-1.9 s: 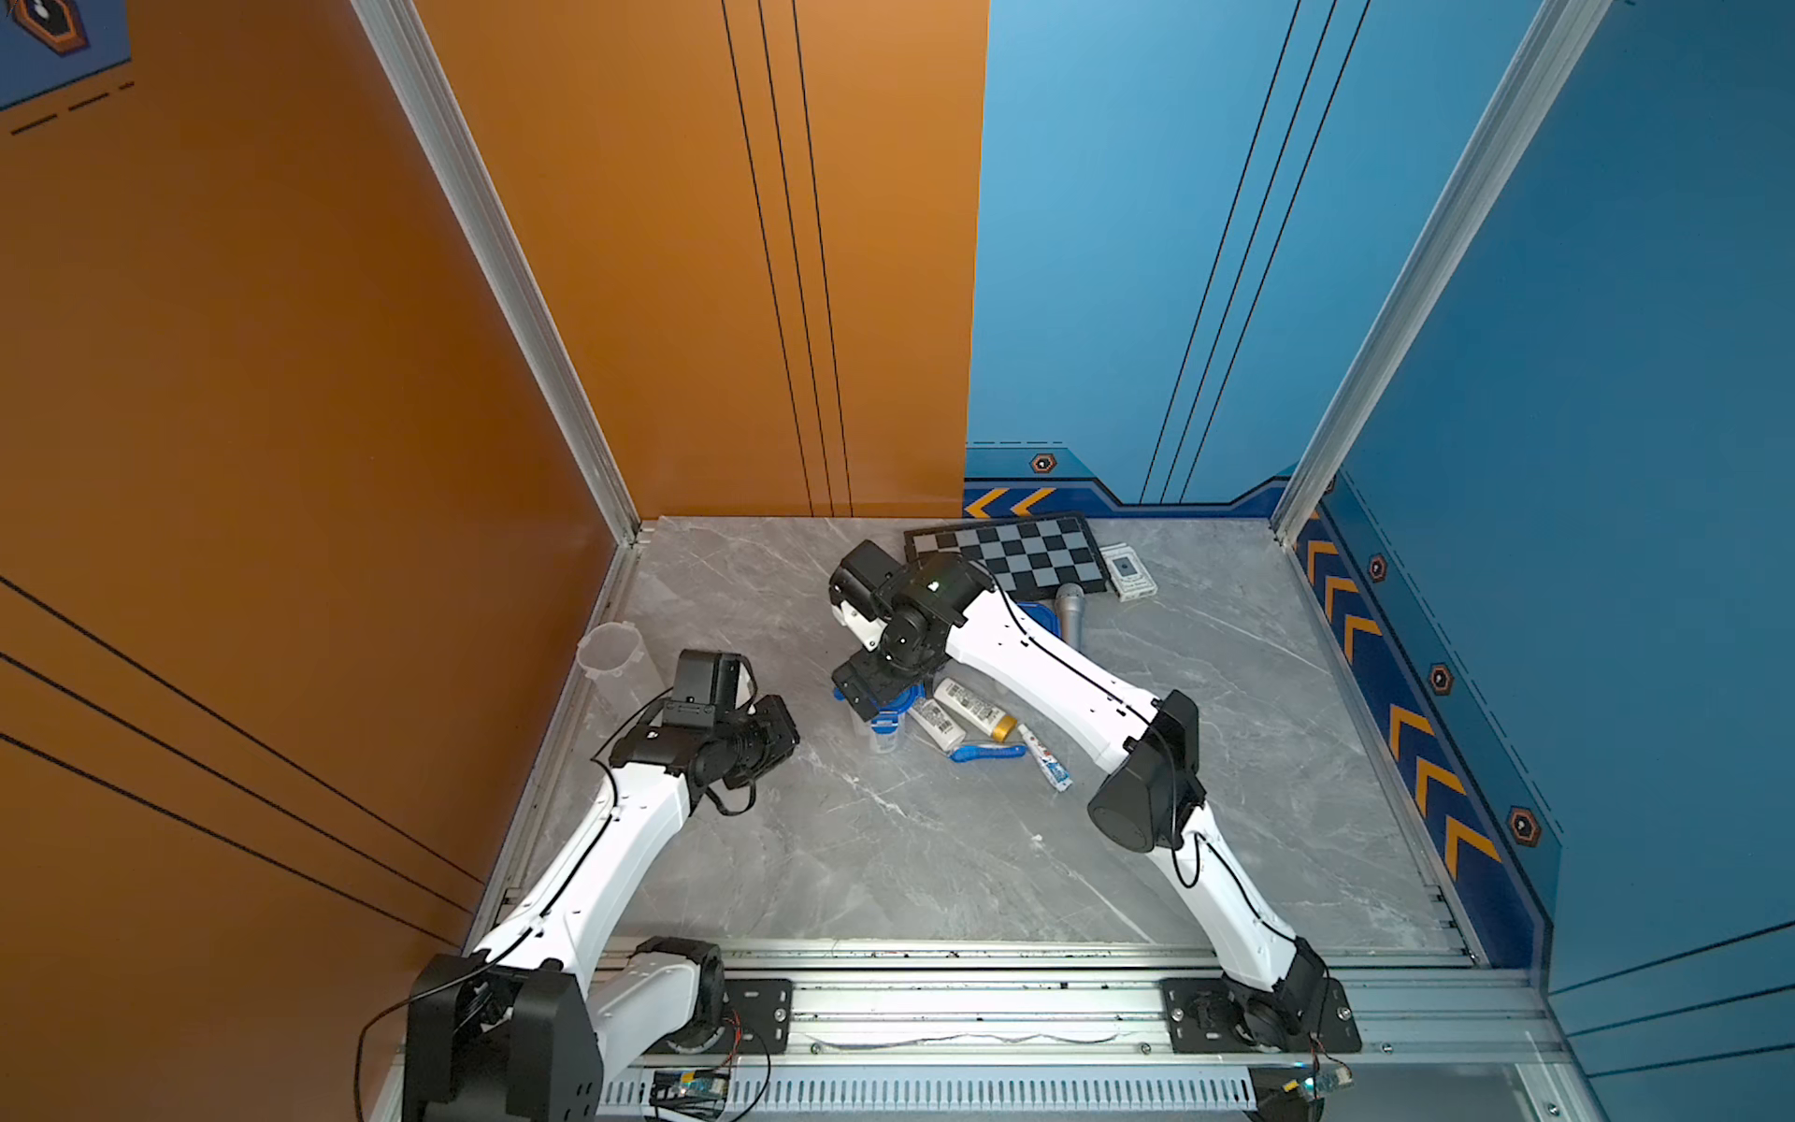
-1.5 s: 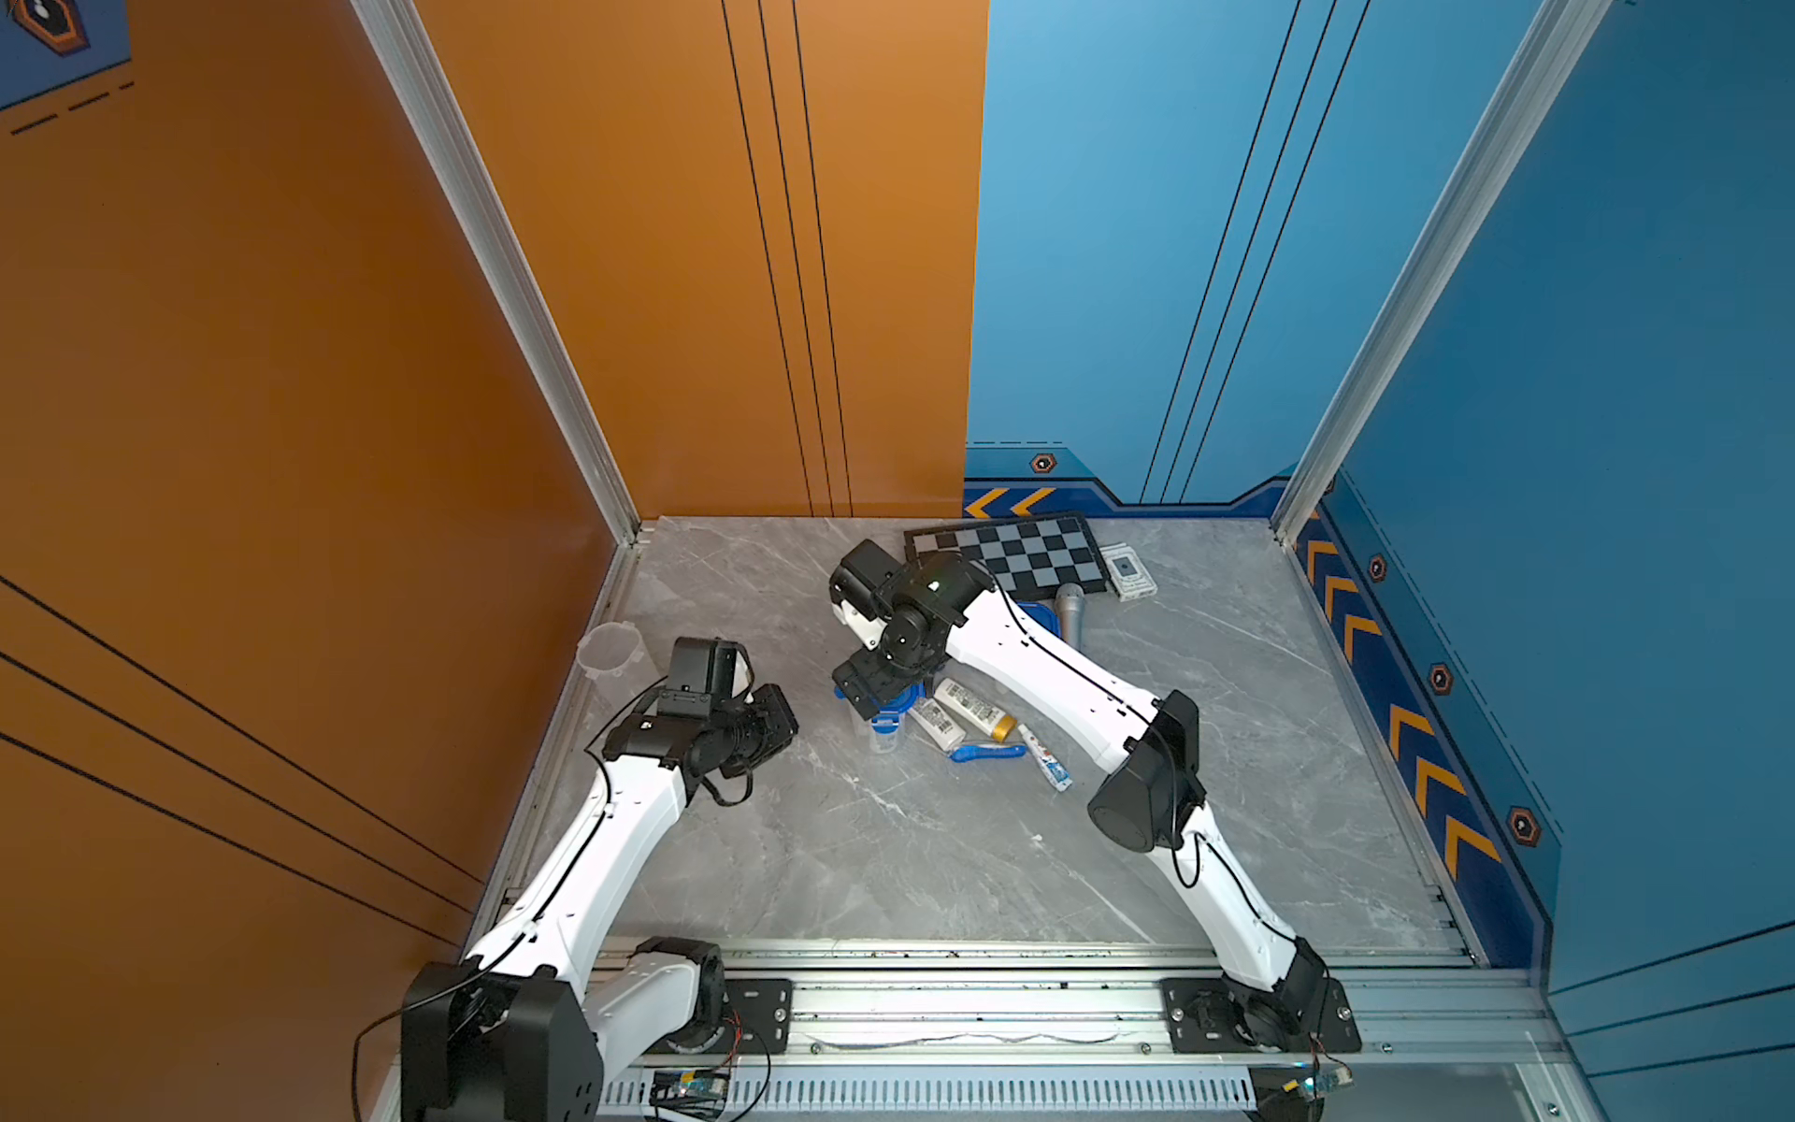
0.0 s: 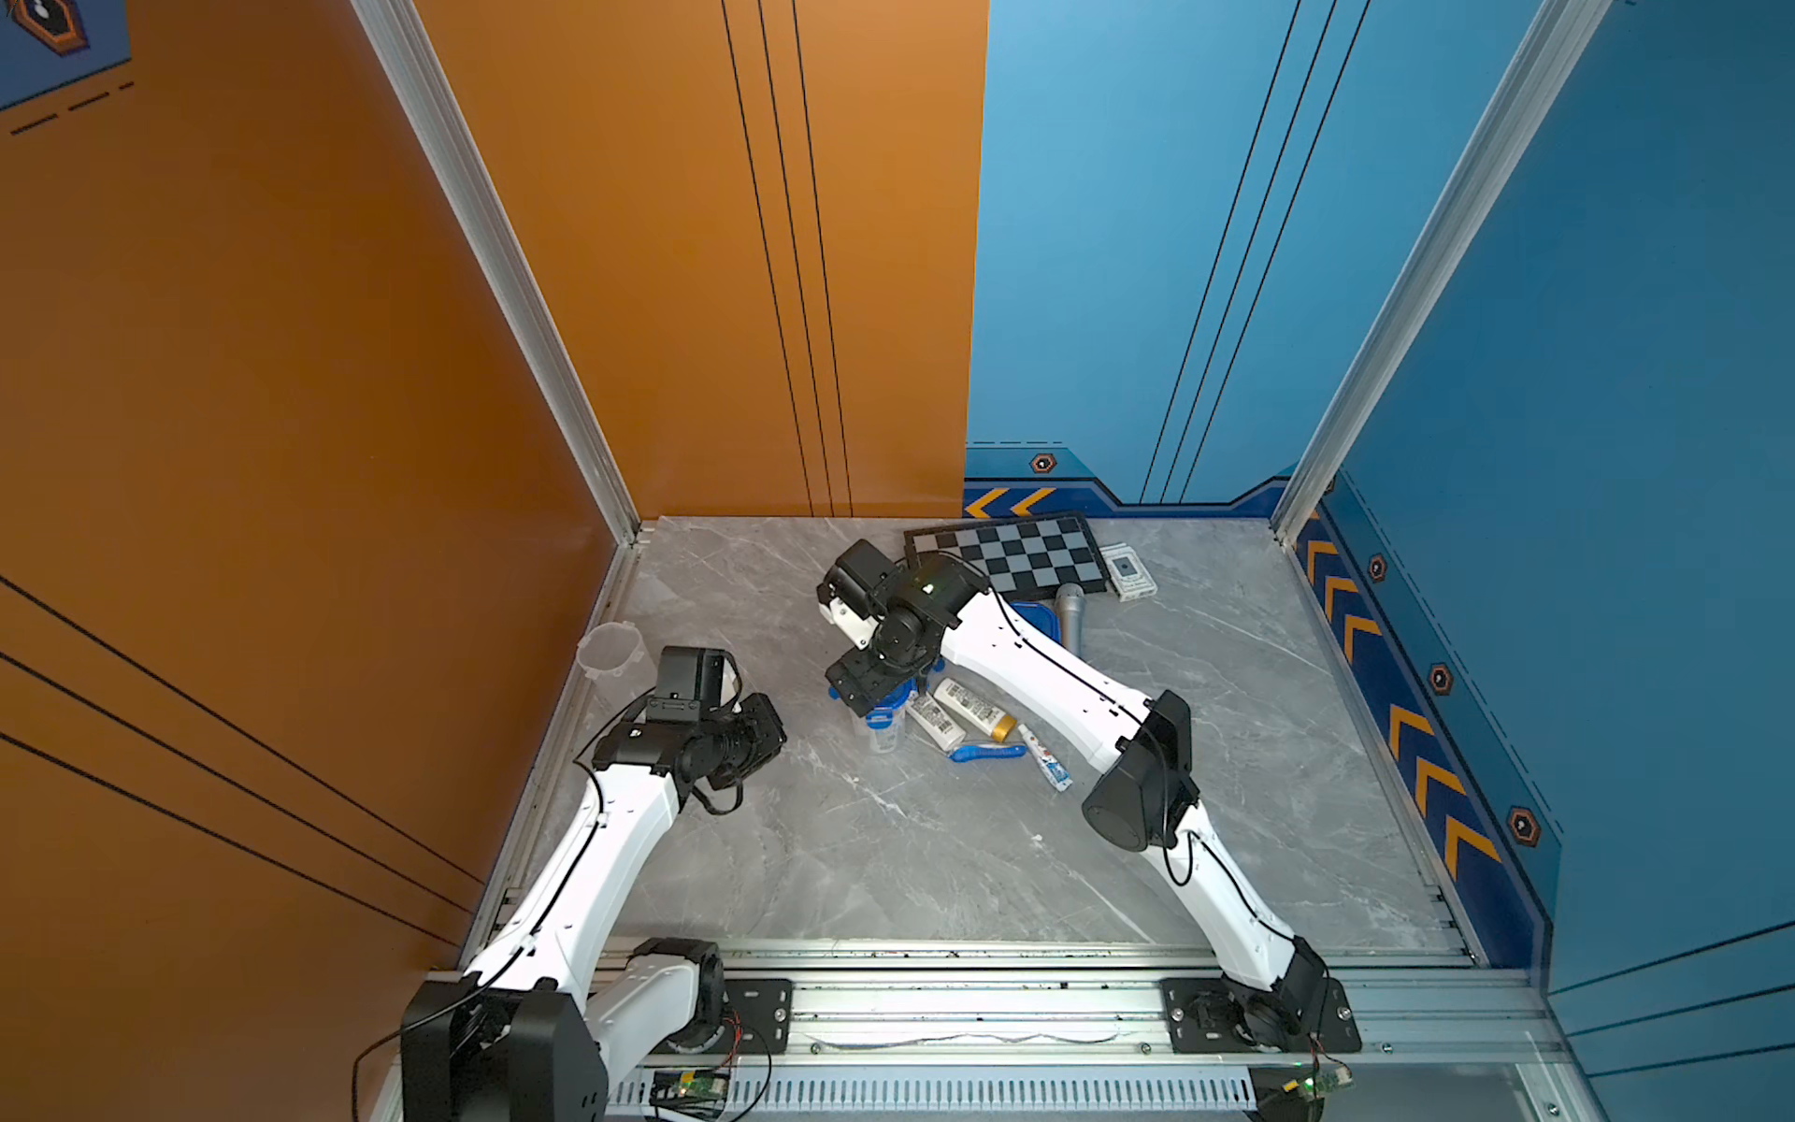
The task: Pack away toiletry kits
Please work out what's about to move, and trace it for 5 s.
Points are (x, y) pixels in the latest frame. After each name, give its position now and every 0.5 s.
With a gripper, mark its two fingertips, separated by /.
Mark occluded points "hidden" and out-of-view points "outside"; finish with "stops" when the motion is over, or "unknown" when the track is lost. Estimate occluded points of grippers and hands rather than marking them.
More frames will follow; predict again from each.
robot's left gripper: (781, 737)/(783, 735) (780, 738)/(784, 735) (766, 735)/(794, 716) (816, 654)/(856, 640) (827, 666)/(869, 660) (827, 670)/(867, 666) (824, 673)/(862, 669) (824, 673)/(862, 670) (825, 666)/(855, 662) (835, 672)/(857, 669) (842, 679)/(857, 676)
robot's right gripper: (847, 700)/(897, 659) (844, 702)/(897, 657) (842, 692)/(897, 648) (929, 646)/(994, 620) (933, 692)/(993, 660) (927, 706)/(986, 674) (916, 698)/(974, 667) (920, 703)/(978, 673) (901, 661)/(955, 649) (893, 683)/(935, 676) (890, 684)/(927, 679)

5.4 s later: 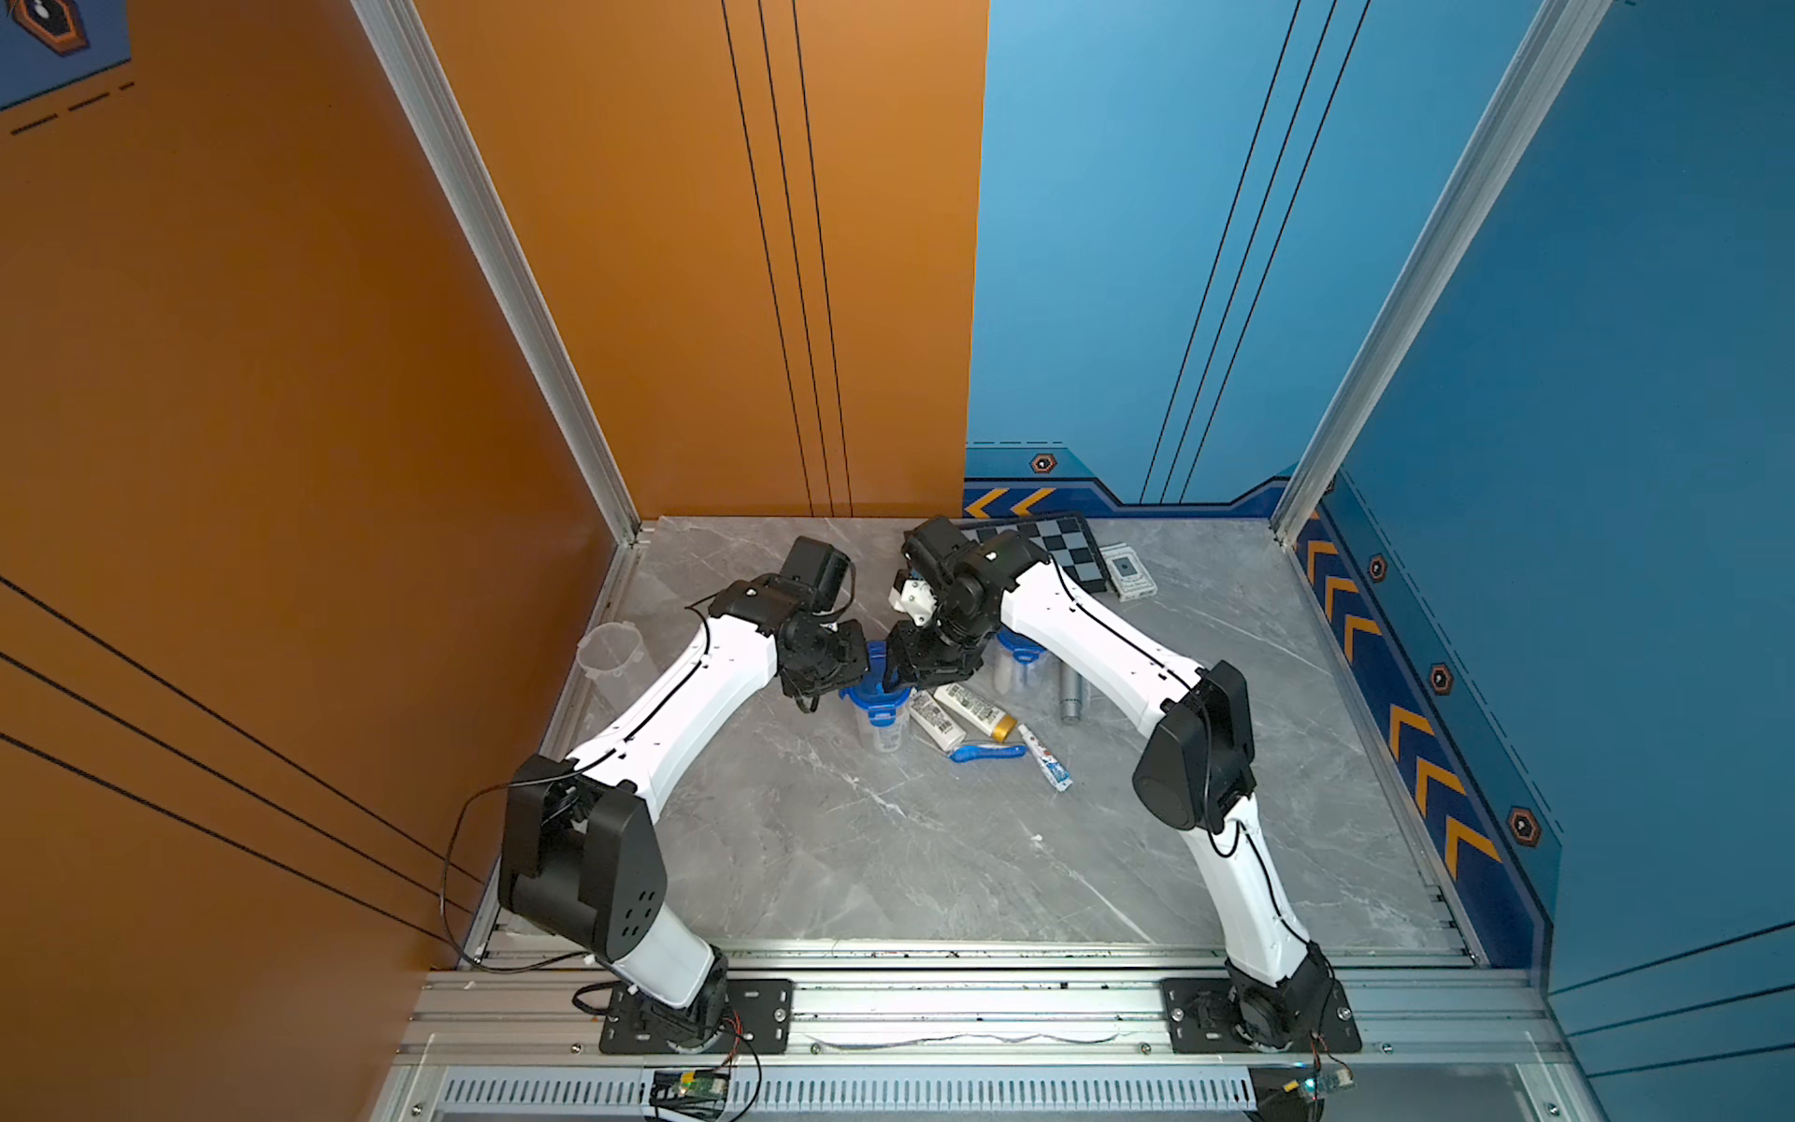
robot's right gripper: (885, 690)/(918, 688) (884, 690)/(915, 693) (891, 685)/(922, 688) (889, 674)/(923, 678) (885, 663)/(929, 661) (872, 671)/(920, 659) (918, 702)/(965, 691) (950, 702)/(992, 696) (932, 688)/(971, 684) (906, 670)/(944, 668) (930, 638)/(971, 637)

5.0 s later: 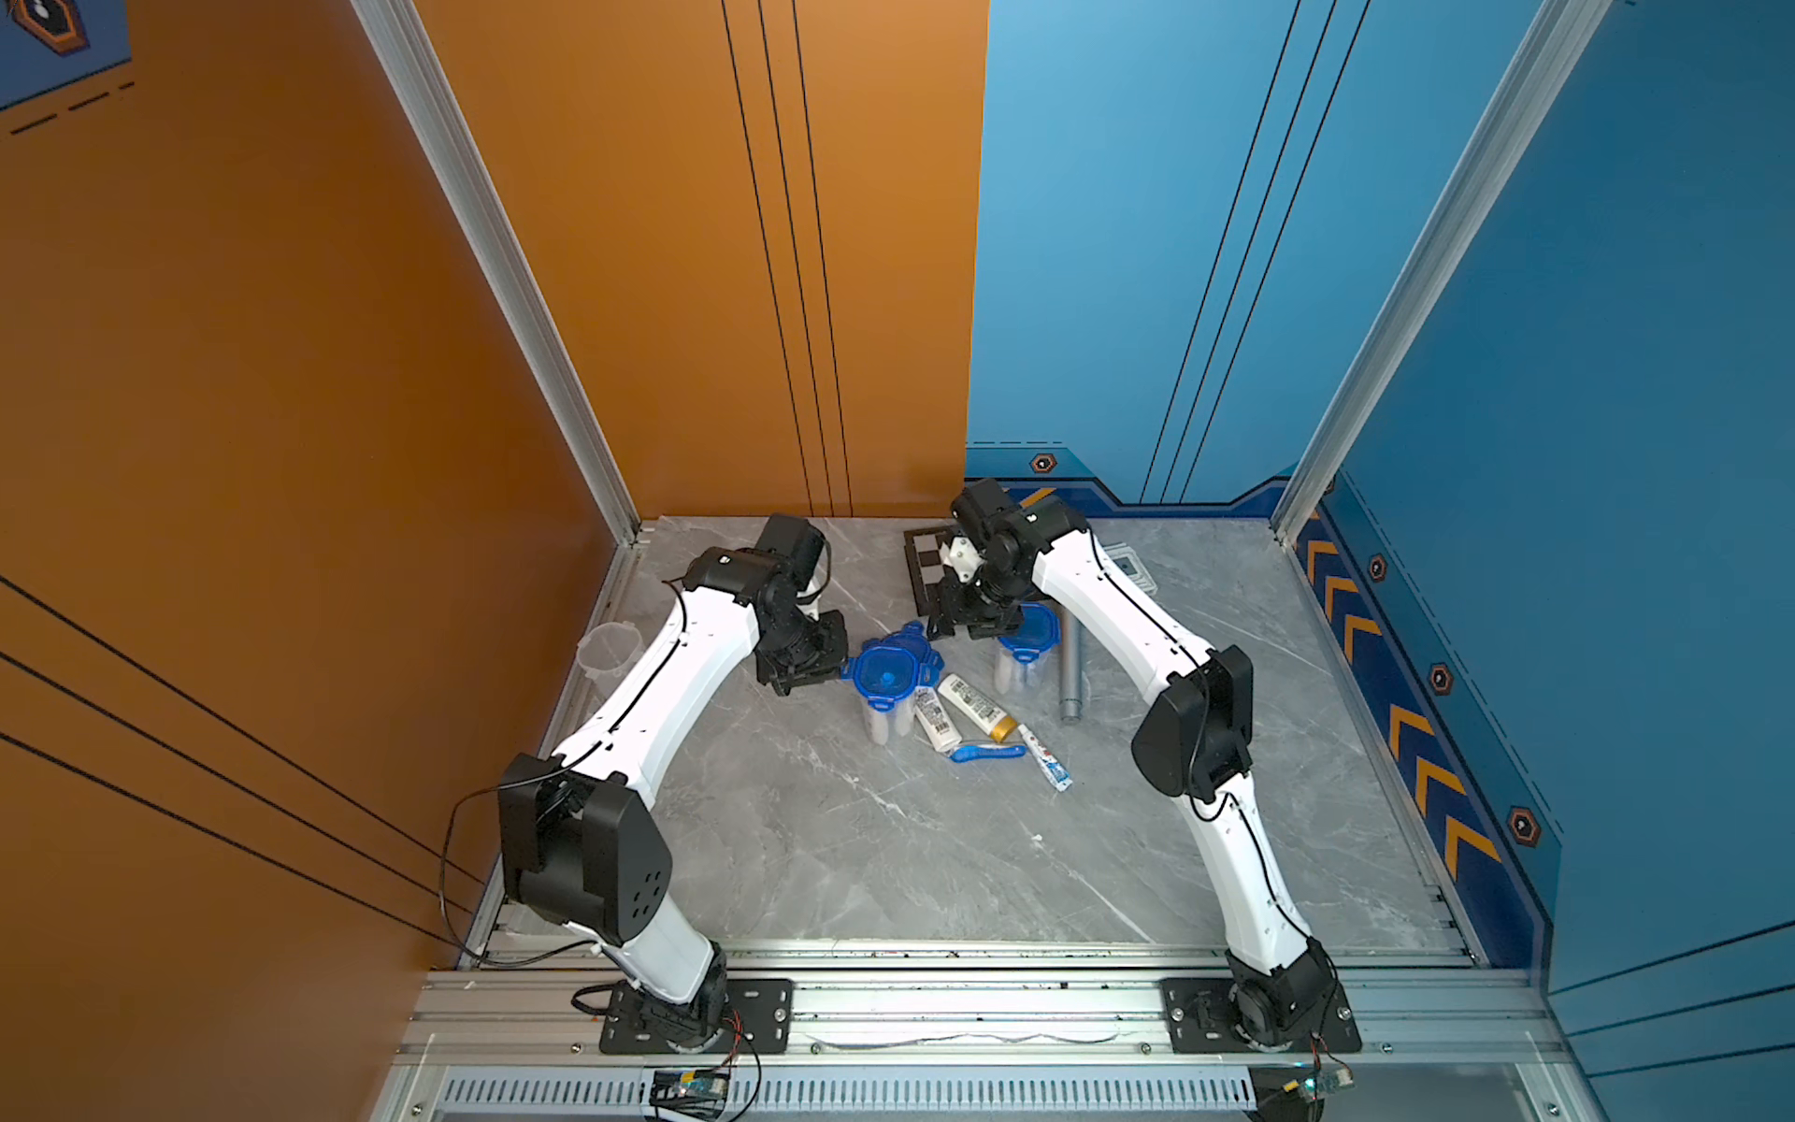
robot's left gripper: (826, 678)/(840, 674) (843, 656)/(864, 652) (845, 658)/(866, 654) (847, 667)/(868, 663) (850, 668)/(875, 660) (863, 670)/(887, 658) (864, 673)/(888, 659) (853, 677)/(895, 653) (845, 650)/(915, 631) (867, 679)/(939, 671) (871, 676)/(941, 669)
robot's right gripper: (928, 638)/(969, 637) (913, 656)/(945, 651) (917, 667)/(943, 664) (900, 685)/(926, 682) (902, 686)/(930, 684) (901, 682)/(928, 682) (894, 677)/(924, 680) (895, 669)/(932, 672) (915, 653)/(974, 649) (974, 647)/(1034, 644) (984, 647)/(1043, 646)

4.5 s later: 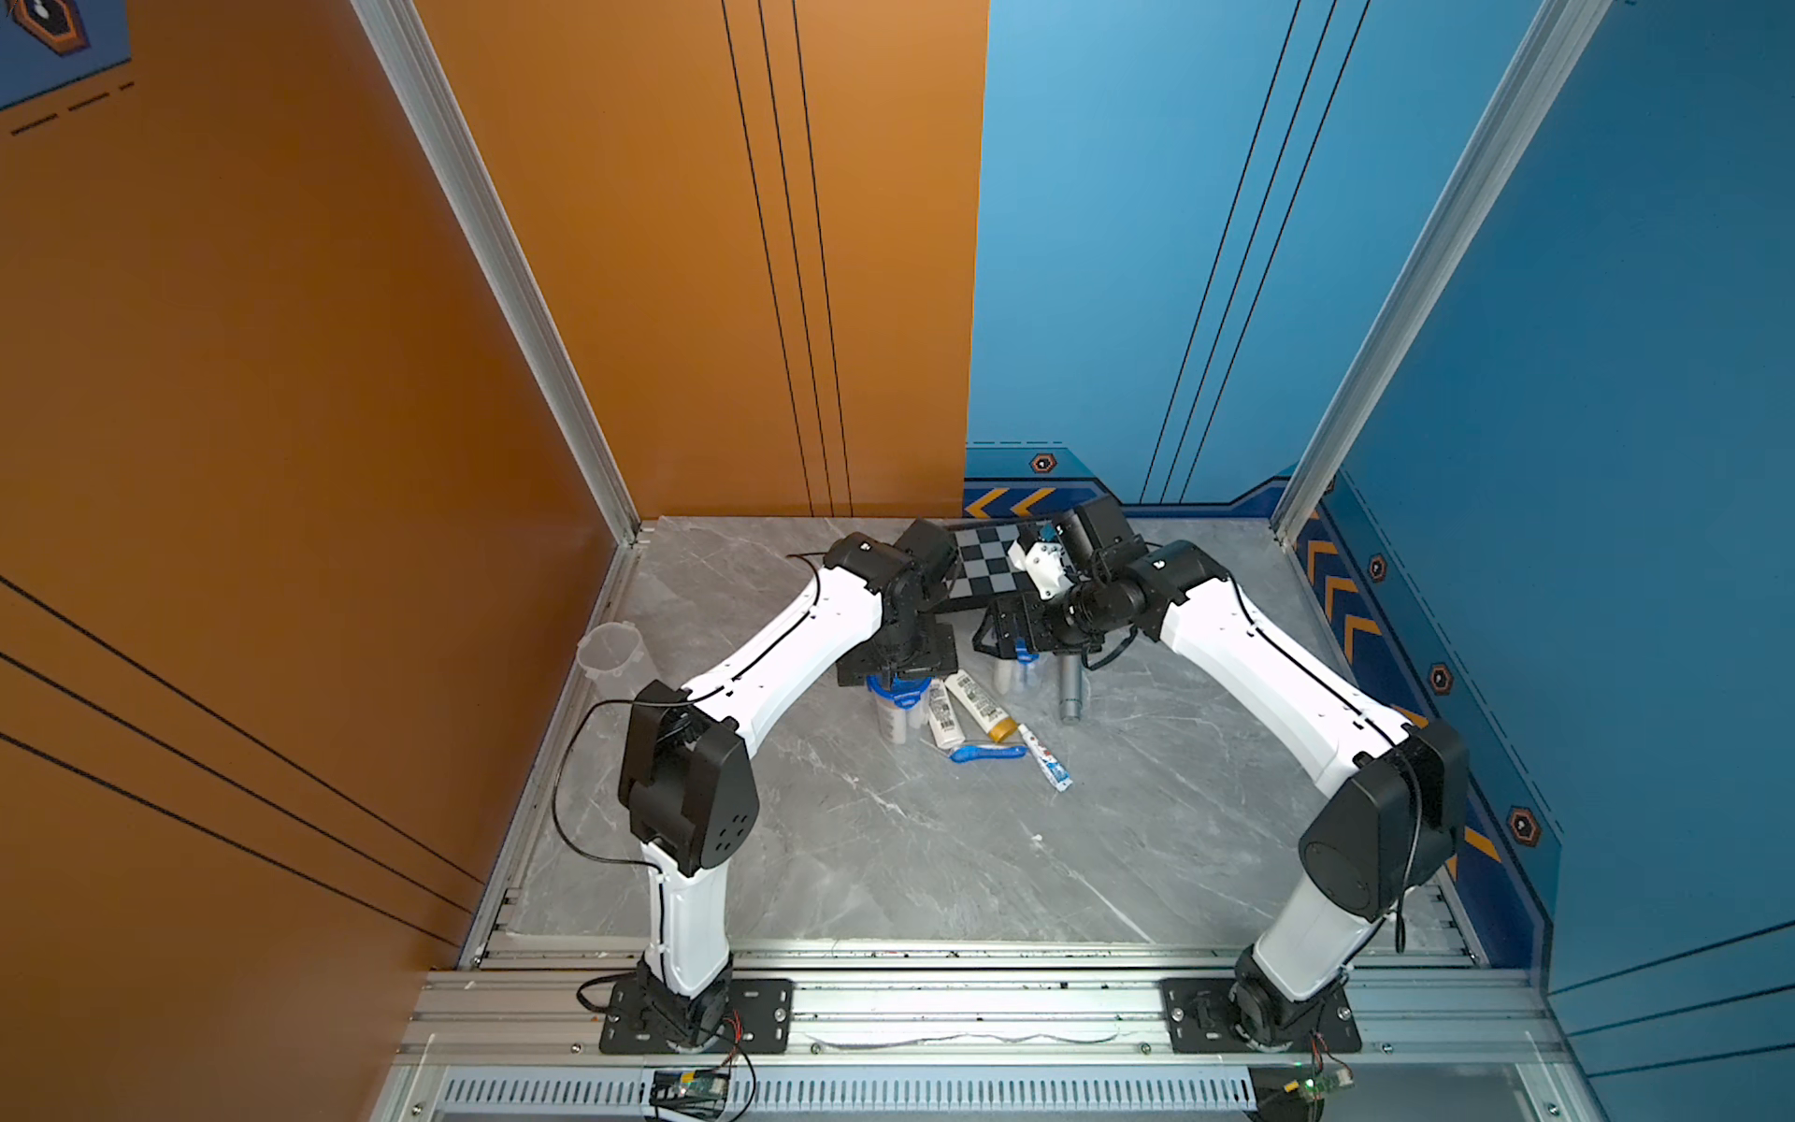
clear container with blue lid: (897, 693) (900, 693) (877, 656) (847, 610) stops
robot's left gripper: (867, 680)/(938, 672) (872, 676)/(940, 670) (859, 671)/(923, 665) (806, 595)/(865, 585) (809, 587)/(871, 579) (770, 583)/(841, 570) (613, 661)/(675, 638) (606, 649)/(665, 634) (629, 648)/(669, 641) (643, 658)/(666, 655) (653, 674)/(660, 673)
robot's right gripper: (975, 646)/(1034, 643) (985, 647)/(1044, 647) (993, 638)/(1051, 639) (994, 634)/(1053, 637) (995, 634)/(1055, 638) (987, 647)/(1049, 644) (955, 672)/(1016, 655) (964, 683)/(1027, 668) (979, 689)/(1042, 676) (990, 683)/(1053, 674) (1001, 673)/(1065, 667)

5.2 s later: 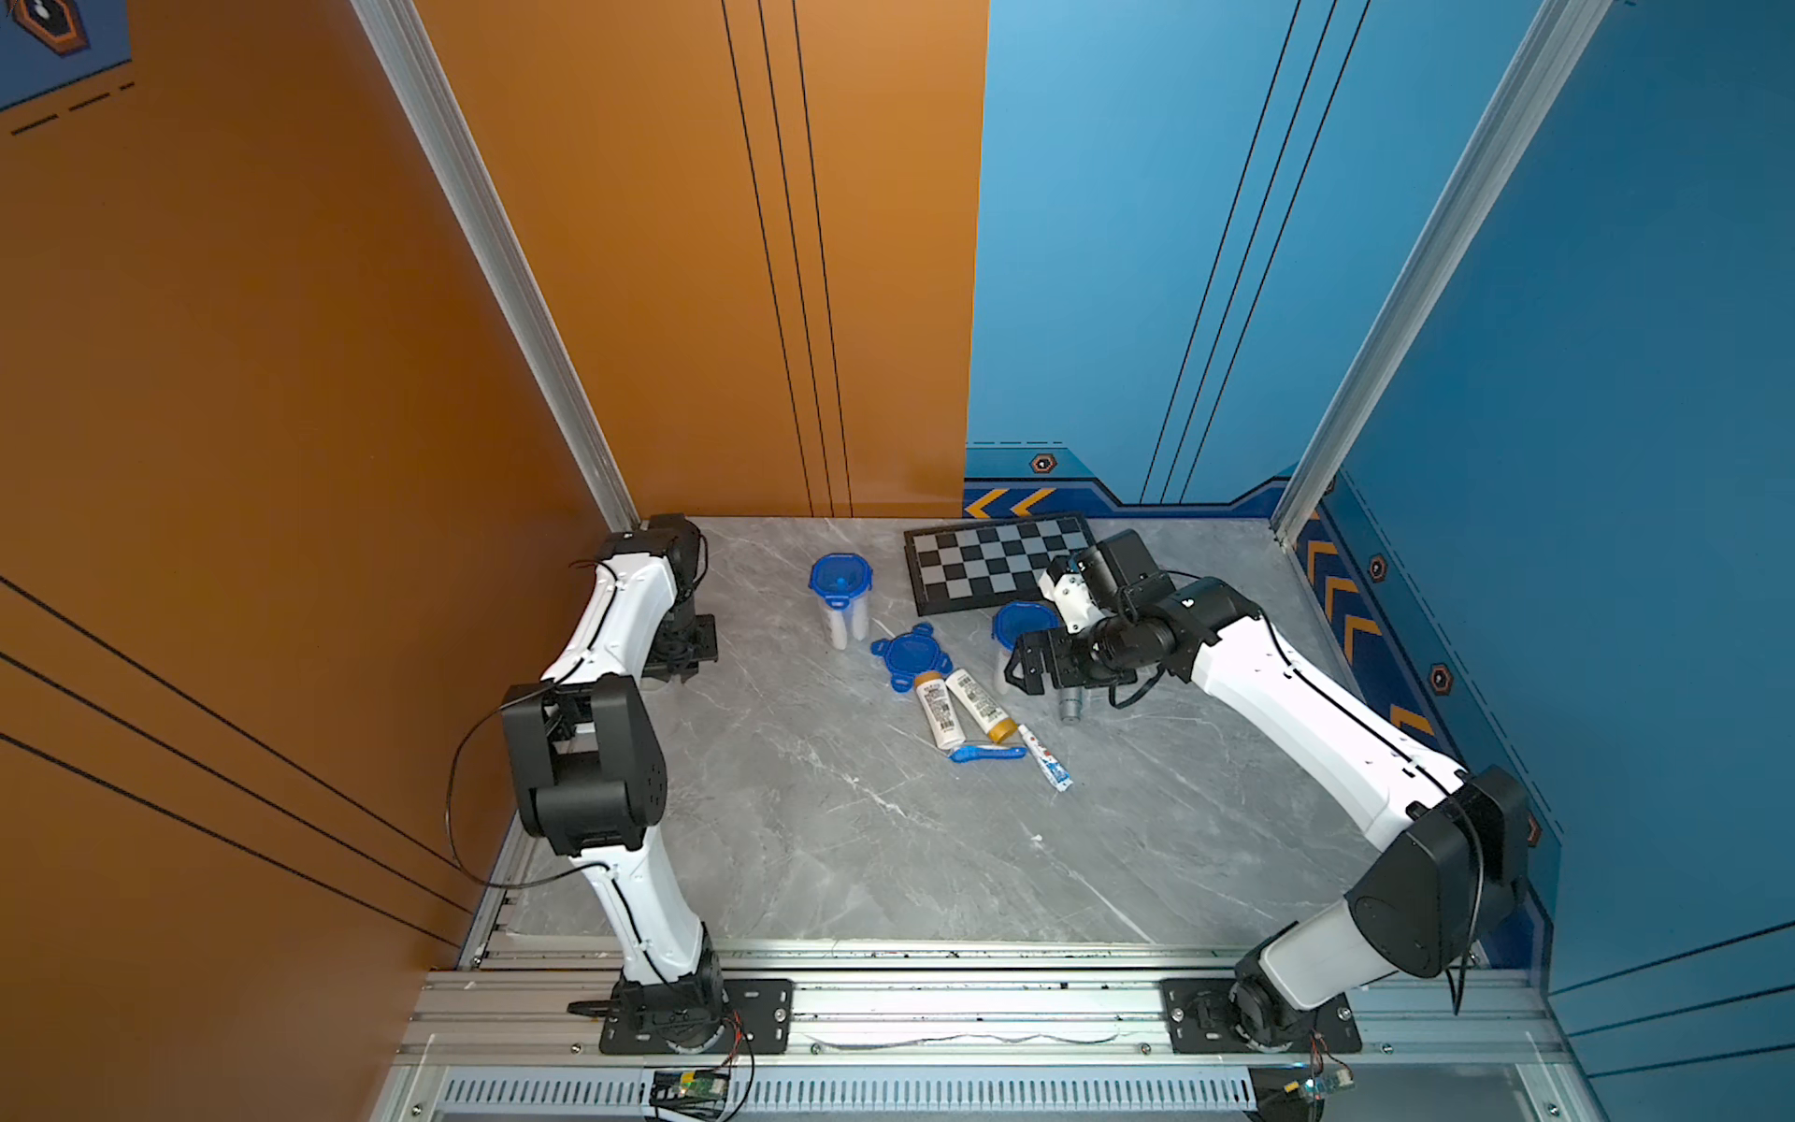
clear lidless plastic cup: hidden (819, 738) (845, 750) stops
white bottle with orange cap: (940, 712) (940, 712) (940, 712) (940, 712) (940, 712) (931, 707) (917, 698) (903, 688) (886, 697) (866, 719) (846, 740)
robot's left gripper: (675, 680)/(683, 679) (824, 747)/(831, 747) (869, 759)/(877, 758) (866, 760)/(892, 757) (816, 761)/(871, 743) (786, 741)/(841, 716) (771, 725)/(838, 690) (811, 702)/(869, 665) (871, 680)/(896, 664) (869, 687)/(883, 679) (837, 710)/(855, 710)
robot's right gripper: (1008, 676)/(1072, 670) (1019, 723)/(1084, 709) (973, 735)/(1031, 712) (926, 734)/(975, 710) (917, 727)/(960, 706) (925, 731)/(955, 717) (923, 732)/(944, 721) (908, 698)/(929, 687) (885, 715)/(903, 702) (880, 717)/(917, 691) (965, 692)/(1018, 674)

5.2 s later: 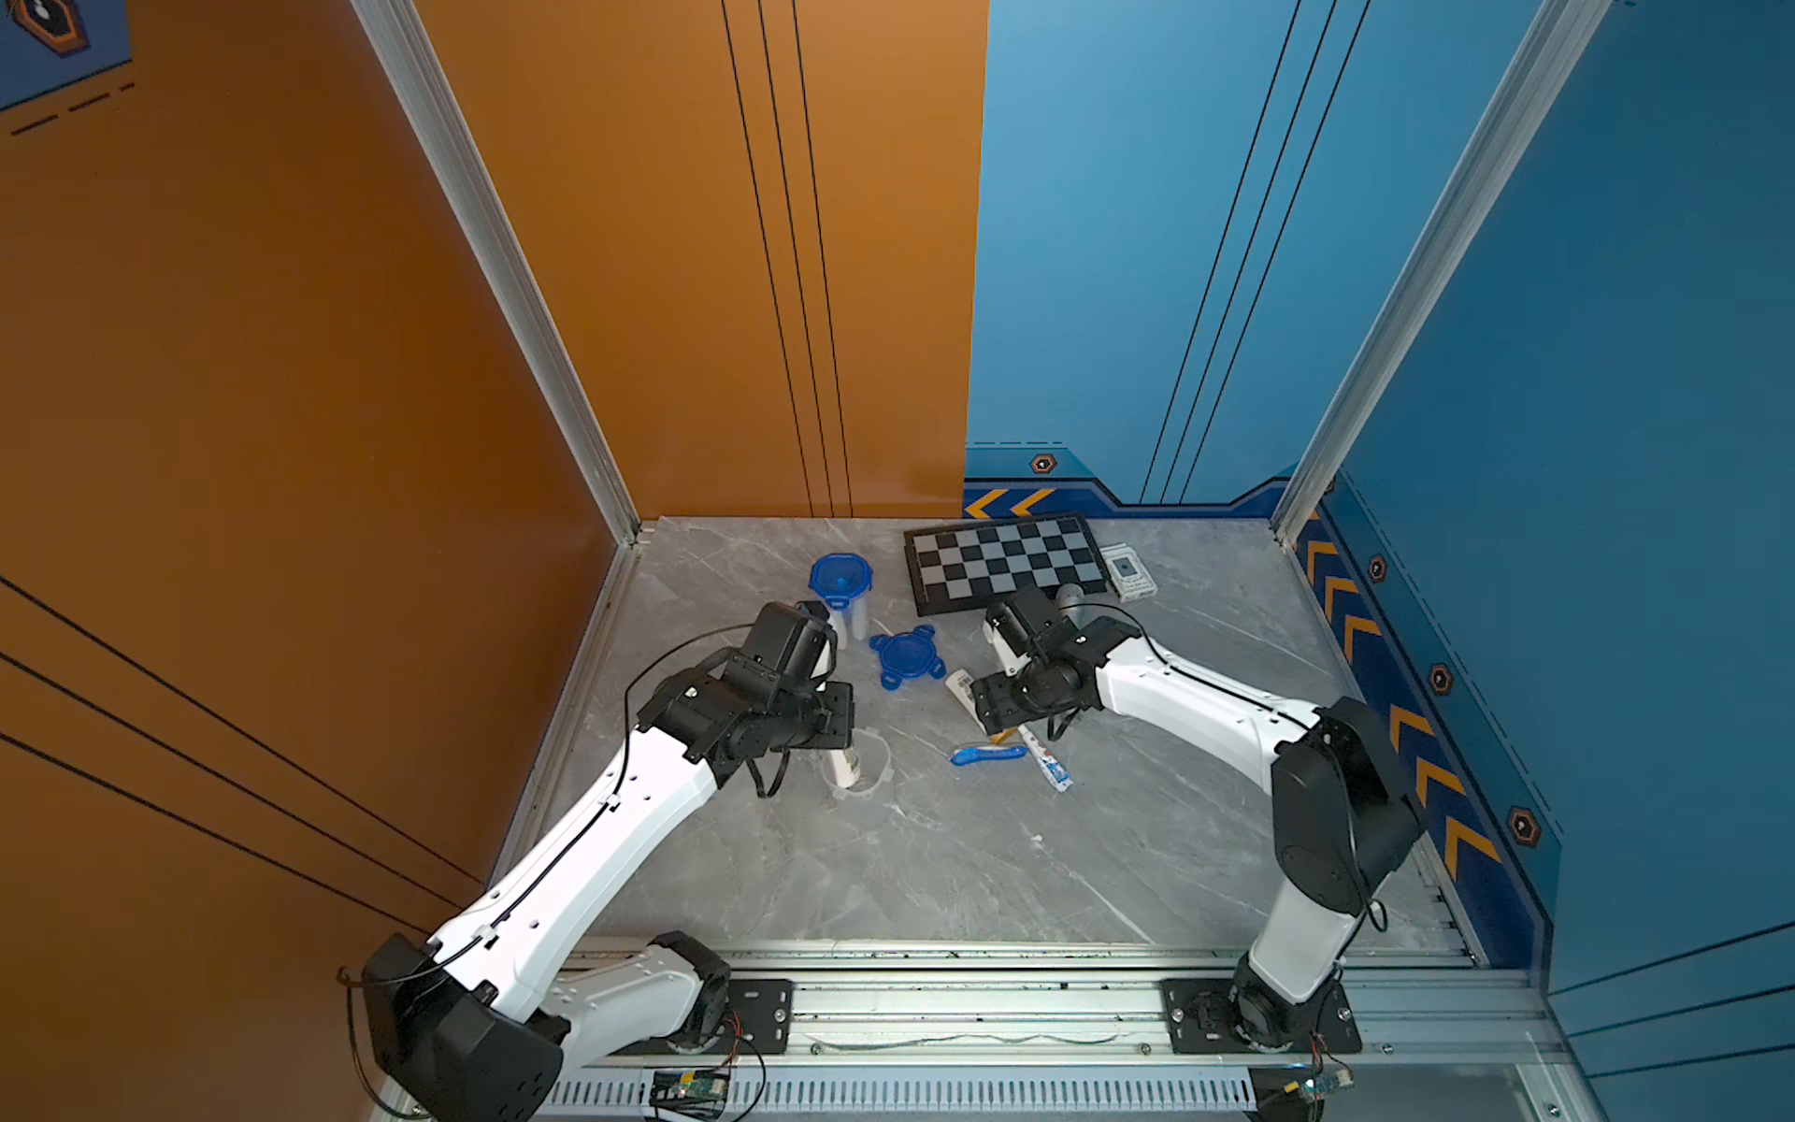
clear lidless plastic cup: (855, 757) (855, 760) (855, 762) (852, 767) (832, 798) (801, 860) (785, 900) (784, 900) (785, 898) (812, 887) (839, 875)
white bottle with orange cap: (839, 749) (843, 749) (848, 749) (847, 757) (829, 802) (798, 867) (780, 900) (778, 902) (778, 903) (810, 891) (841, 878)
robot's left gripper: (832, 713)/(851, 714) (844, 726)/(862, 728) (846, 725)/(865, 727) (847, 726)/(866, 728) (843, 722)/(876, 724) (837, 728)/(872, 730) (753, 813)/(806, 792) (707, 939)/(783, 885) (736, 940)/(802, 879) (755, 941)/(815, 882) (811, 846)/(868, 798)
robot's right gripper: (979, 714)/(1032, 697) (968, 699)/(1015, 682) (965, 701)/(1011, 684) (982, 691)/(1030, 679) (970, 691)/(1026, 672) (960, 708)/(1013, 682) (926, 758)/(971, 719) (912, 773)/(955, 734) (950, 719)/(995, 692) (965, 703)/(1010, 682) (965, 702)/(1011, 681)

